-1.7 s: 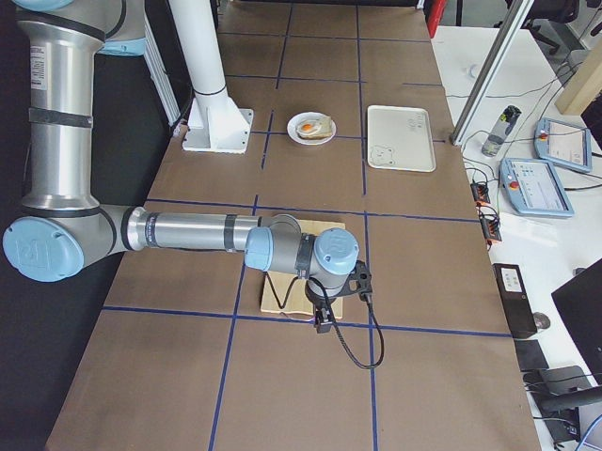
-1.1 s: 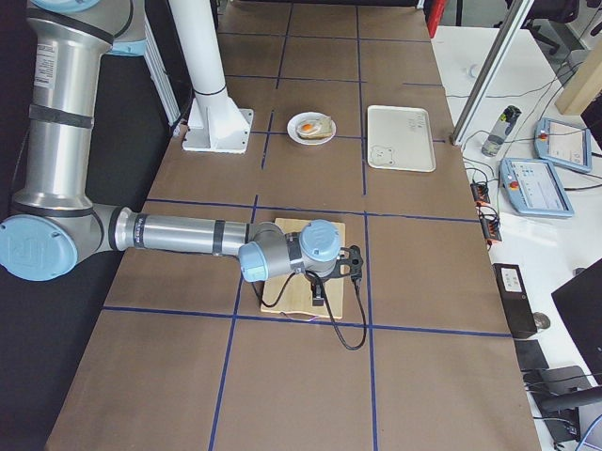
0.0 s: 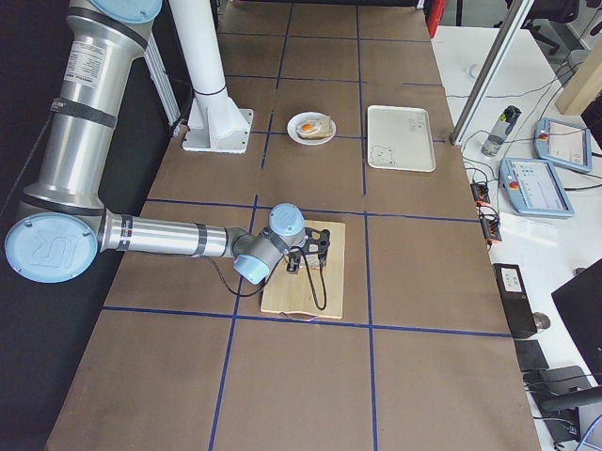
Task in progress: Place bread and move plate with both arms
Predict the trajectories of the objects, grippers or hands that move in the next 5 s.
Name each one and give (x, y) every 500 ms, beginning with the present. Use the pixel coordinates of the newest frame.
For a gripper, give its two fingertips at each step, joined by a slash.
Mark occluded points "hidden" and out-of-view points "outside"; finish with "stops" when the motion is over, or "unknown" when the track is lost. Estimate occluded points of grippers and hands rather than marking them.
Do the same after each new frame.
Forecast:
slice of bread: (308, 258) (308, 258) (308, 258) (308, 258) hidden hidden hidden hidden hidden (317, 118) (316, 122)
robot's right gripper: (301, 248)/(297, 268) (298, 250)/(295, 267) (298, 253)/(296, 265) (298, 260)/(298, 260) (298, 253)/(298, 253) (308, 225)/(307, 225) (326, 188)/(326, 188) (333, 141)/(333, 141) (316, 115)/(316, 115) (308, 113)/(308, 113) (312, 124)/(312, 124)

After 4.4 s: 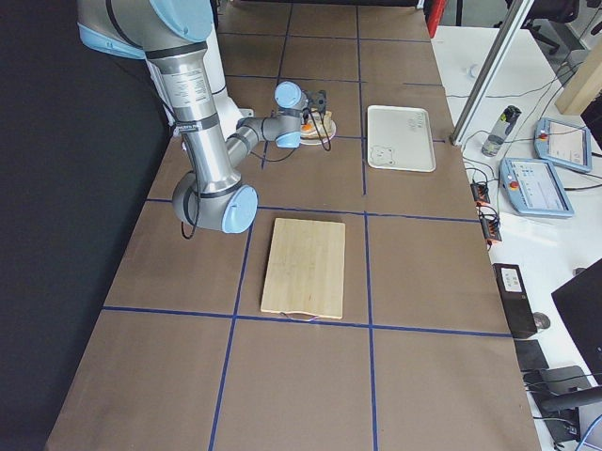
robot's left gripper: outside outside outside outside outside outside outside (340, 21)/(338, 24) (326, 55)/(324, 55) (309, 89)/(310, 88) (298, 111)/(301, 108)
robot's right gripper: (308, 112)/(308, 112) (312, 122)/(312, 122) (313, 129)/(313, 132) (323, 127)/(322, 147) (352, 151)/(354, 173) (359, 202)/(368, 227) (331, 261)/(344, 291) (306, 283)/(315, 315) stops

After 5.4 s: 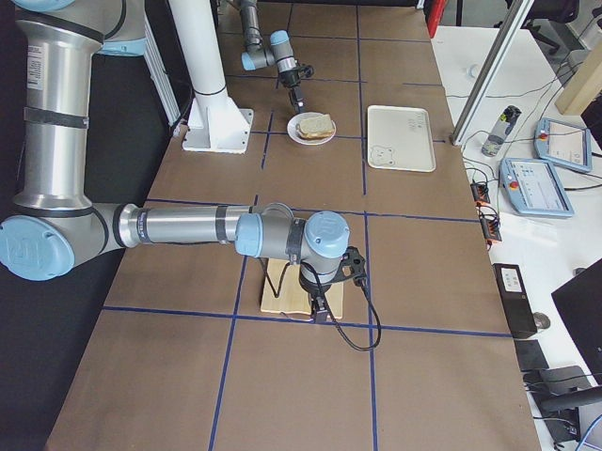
slice of bread: (316, 125) (316, 125) (316, 125) (316, 125) (318, 126) (324, 124) (351, 114) (388, 116) (405, 121) (407, 125) (408, 129)
white plate with egg on toast: (311, 129) (311, 129) (311, 129) (312, 129) (313, 128) (318, 126) (345, 115) (380, 118) (398, 124) (399, 129) (400, 133)
robot's left gripper: (298, 117)/(302, 115) (300, 119)/(303, 117) (302, 120)/(305, 118) (303, 122)/(306, 120) (305, 122)/(305, 122) (308, 116)/(309, 116) (329, 106)/(330, 105) (369, 110)/(369, 110) (385, 123)/(385, 122) (382, 126)/(388, 123) (362, 112)/(373, 110)

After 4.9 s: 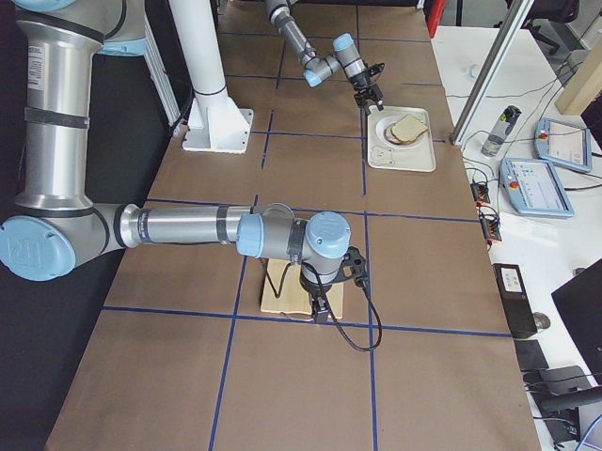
robot's left gripper: (369, 118)/(380, 115) (349, 94)/(357, 96) (337, 61)/(336, 72) (334, 25)/(327, 36) outside/(327, 5) outside outside stops

